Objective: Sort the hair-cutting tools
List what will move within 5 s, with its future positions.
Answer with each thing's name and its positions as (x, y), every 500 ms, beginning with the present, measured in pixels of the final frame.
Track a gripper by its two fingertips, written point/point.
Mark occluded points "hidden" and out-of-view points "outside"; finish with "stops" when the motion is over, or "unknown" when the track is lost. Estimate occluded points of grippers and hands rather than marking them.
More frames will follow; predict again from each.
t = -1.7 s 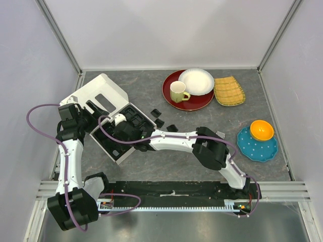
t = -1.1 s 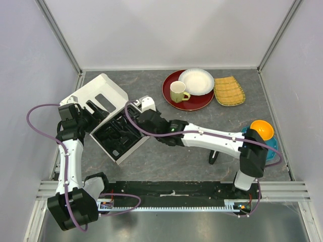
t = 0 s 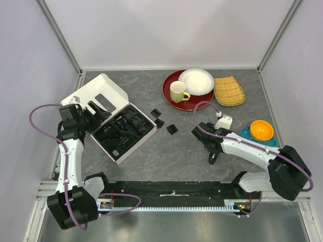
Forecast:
black and silver hair clipper: (216, 148) (216, 148) (215, 138) (182, 126) (144, 120) (130, 120) (127, 122) (127, 124) (127, 125) stops
robot's right gripper: (211, 139)/(225, 144) (213, 145)/(224, 150) (215, 139)/(219, 141) (190, 121)/(195, 121) (137, 118)/(142, 116) (125, 124)/(129, 121) (124, 124)/(127, 121) (125, 125)/(129, 122) (127, 126)/(130, 123) (126, 127)/(131, 122) (137, 120)/(146, 115)

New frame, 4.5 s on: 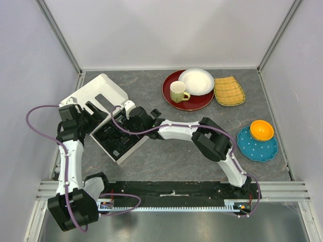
small black cylinder: hidden (198, 133) (198, 133) (198, 133) (198, 133) (198, 133) (196, 134) (192, 134) (187, 134) (184, 134) (181, 133)
robot's left gripper: (96, 124)/(107, 114) (101, 126)/(112, 116) (105, 128)/(116, 119) (107, 123)/(118, 114) (103, 109)/(115, 101) (104, 111)/(115, 103) (105, 112)/(116, 104) stops
robot's right gripper: (126, 127)/(131, 122) (138, 119)/(148, 114) (159, 114)/(166, 112) (162, 129)/(168, 126) (183, 118)/(192, 117) (195, 128)/(204, 128) (195, 130)/(198, 130) (189, 129)/(190, 129) (171, 116)/(175, 115) (182, 132)/(189, 131) (182, 132)/(182, 132)

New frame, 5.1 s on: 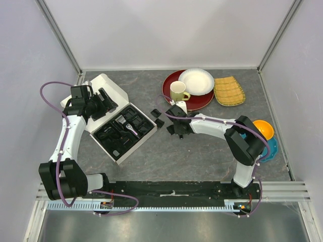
small black cylinder: (181, 133) hidden hidden hidden hidden hidden hidden hidden hidden (117, 127) (117, 127)
robot's left gripper: (105, 113)/(117, 105) (104, 113)/(115, 105) (89, 113)/(100, 103) (88, 114)/(100, 103) (89, 114)/(100, 103) (89, 114)/(101, 104) (89, 114)/(100, 104) (90, 114)/(101, 104) (89, 114)/(100, 104) (90, 114)/(101, 104) (104, 117)/(114, 108)
robot's right gripper: (181, 131)/(181, 131) (146, 113)/(146, 113) (122, 114)/(122, 114) (114, 124)/(114, 124) (116, 123)/(116, 123) (115, 126)/(118, 122) (116, 124)/(117, 123) (117, 124)/(117, 124) (118, 125)/(118, 125) (119, 124)/(124, 120) (145, 105)/(153, 103)

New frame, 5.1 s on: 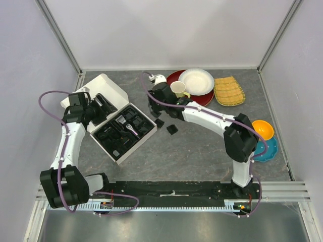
black comb guard: (172, 129) (172, 129) (172, 129) (172, 129) (172, 129) (172, 129) (172, 129) (174, 129) (177, 129) (180, 130) (180, 131)
robot's left gripper: (107, 117)/(116, 109) (118, 125)/(128, 118) (123, 127)/(133, 120) (142, 128)/(152, 123) (162, 131)/(171, 128) (167, 128)/(174, 125) (166, 130)/(173, 127) (169, 130)/(176, 126) (173, 130)/(176, 128) (177, 129)/(177, 129) (175, 130)/(178, 129)
robot's right gripper: (149, 105)/(156, 103) (155, 120)/(156, 120) (157, 136)/(159, 135) (180, 121)/(186, 120) (190, 126)/(197, 126) (188, 128)/(194, 128) (183, 125)/(188, 125) (180, 124)/(185, 124) (179, 123)/(182, 123) (178, 123)/(180, 123) (179, 123)/(185, 124)

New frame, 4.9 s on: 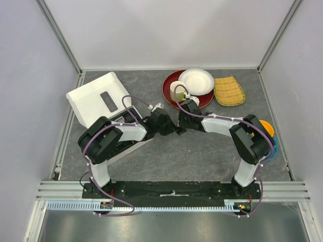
black comb guard: (180, 131) (181, 133) (180, 134) (181, 133) (176, 134) (151, 118) (137, 127) (137, 130) (138, 131) stops
robot's left gripper: (176, 130)/(178, 129) (175, 132)/(179, 129) (177, 134)/(180, 132) (180, 132)/(180, 132) (176, 133)/(176, 133) (151, 117)/(151, 117) (140, 127)/(140, 127) (140, 131)/(140, 131) (142, 130)/(143, 130) (139, 133)/(141, 132) (135, 135)/(139, 132)
robot's right gripper: (178, 123)/(185, 124) (180, 127)/(188, 128) (179, 127)/(184, 129) (178, 126)/(183, 129) (185, 124)/(195, 128) (192, 123)/(207, 127) (193, 135)/(207, 138) stops

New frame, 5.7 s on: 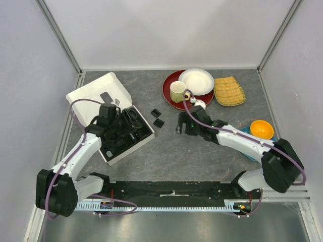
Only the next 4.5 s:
robot's left gripper: (136, 129)/(141, 125) (130, 128)/(138, 124) (122, 131)/(131, 126) (121, 130)/(131, 126) (122, 130)/(131, 126) (122, 130)/(131, 126) (122, 130)/(131, 126) (122, 130)/(131, 126) (124, 131)/(133, 127) (141, 129)/(148, 128)
robot's right gripper: (177, 129)/(192, 130) (160, 116)/(175, 119) (156, 121)/(171, 124) (155, 119)/(169, 123) (159, 121)/(170, 125) (159, 123)/(173, 127) (161, 123)/(173, 128) (163, 125)/(173, 128) (164, 126)/(172, 129) (163, 115)/(171, 120)

